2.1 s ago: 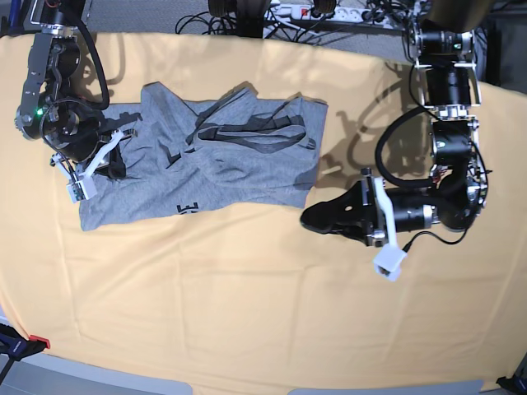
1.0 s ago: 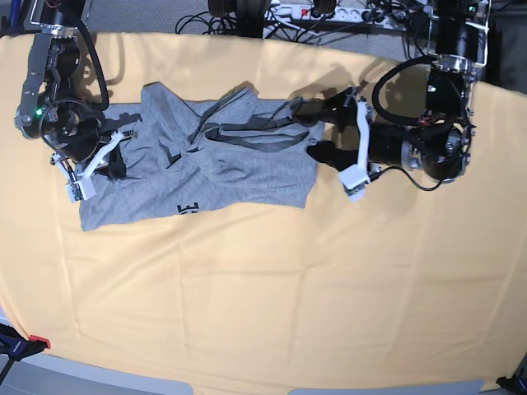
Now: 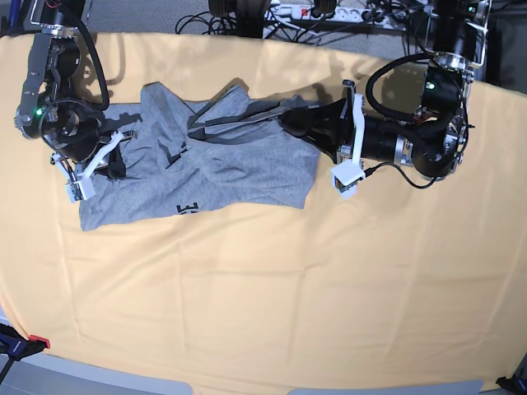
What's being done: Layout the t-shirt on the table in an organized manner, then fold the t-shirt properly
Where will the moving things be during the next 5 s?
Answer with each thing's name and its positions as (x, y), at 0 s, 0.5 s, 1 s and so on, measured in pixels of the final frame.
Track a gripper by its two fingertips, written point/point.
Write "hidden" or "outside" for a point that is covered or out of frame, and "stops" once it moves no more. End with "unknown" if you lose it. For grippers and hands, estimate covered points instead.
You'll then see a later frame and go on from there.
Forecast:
grey t-shirt: (202, 159) (204, 157) (206, 154) (207, 152) (207, 152) (207, 152) (204, 150) (187, 147) (191, 145) (235, 148) (257, 146)
robot's left gripper: (286, 126)/(286, 125) (252, 128)/(252, 127) (233, 113)/(230, 97) (284, 206)/(271, 171) (397, 227)/(378, 202) (406, 229)/(387, 205) (406, 229)/(386, 205) (406, 229)/(386, 205) (408, 228)/(387, 205) (416, 227)/(395, 203) (416, 227)/(395, 203)
robot's right gripper: (131, 164)/(130, 164) (131, 164)/(130, 164) (132, 164)/(131, 164) (132, 176)/(108, 186) (84, 172)/(60, 173) (117, 163)/(102, 163) (127, 164)/(124, 164) (76, 173)/(72, 175) (164, 144)/(160, 148) (264, 174)/(260, 179) (344, 150)/(327, 200)

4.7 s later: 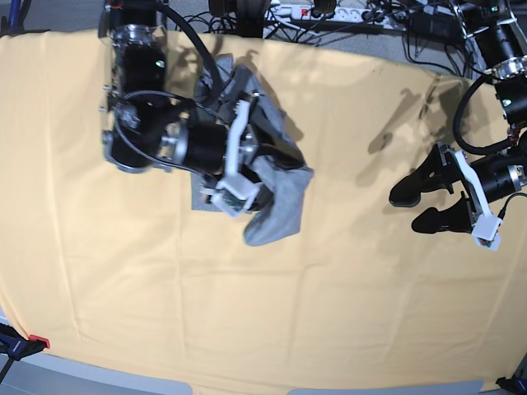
grey t-shirt: (250, 151) (262, 142) (273, 133) (276, 136) (275, 137) (266, 133) (267, 132) (270, 129) (271, 117) stops
robot's left gripper: (416, 227)/(395, 203) (416, 227)/(395, 203) (360, 186)/(360, 185) (268, 70)/(268, 69) (277, 71)/(277, 71) (302, 123)/(302, 122) (306, 150)/(306, 150) (370, 250)/(370, 250) (366, 191)/(365, 190) (392, 161)/(392, 160) (389, 139)/(389, 139)
robot's right gripper: (305, 163)/(301, 170) (303, 154)/(283, 199) (249, 211)/(248, 212) (241, 238)/(241, 238) (231, 212)/(231, 213) (202, 167)/(202, 168) (194, 142)/(193, 143) (186, 123)/(186, 124) (207, 79)/(207, 80) (167, 141)/(166, 142) (171, 141)/(170, 142)

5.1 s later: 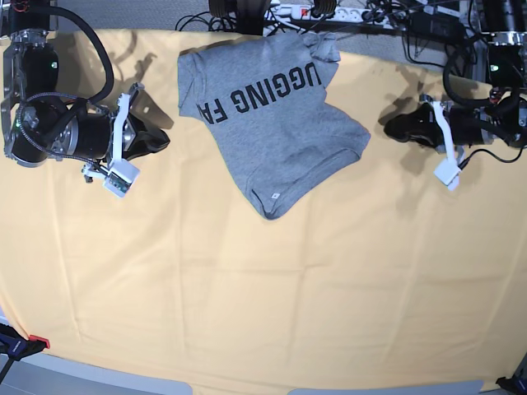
grey t-shirt: (272, 115) (272, 115) (265, 127) (264, 131) (265, 130) (270, 123) stops
robot's left gripper: (388, 135)/(388, 135) (362, 114)/(362, 114) (326, 172)/(326, 172) (333, 221)/(333, 221) (358, 218)/(358, 218) (361, 217)/(361, 217) (363, 217)/(363, 217) (369, 185)/(369, 185) (394, 46)/(393, 46) outside outside
robot's right gripper: (171, 141)/(171, 142) (171, 141)/(170, 142) (171, 141)/(170, 142) (172, 129)/(172, 130) (182, 85)/(182, 86) (225, 63)/(224, 64) (201, 114)/(201, 115) (110, 129)/(109, 130) (102, 31)/(101, 31) outside outside

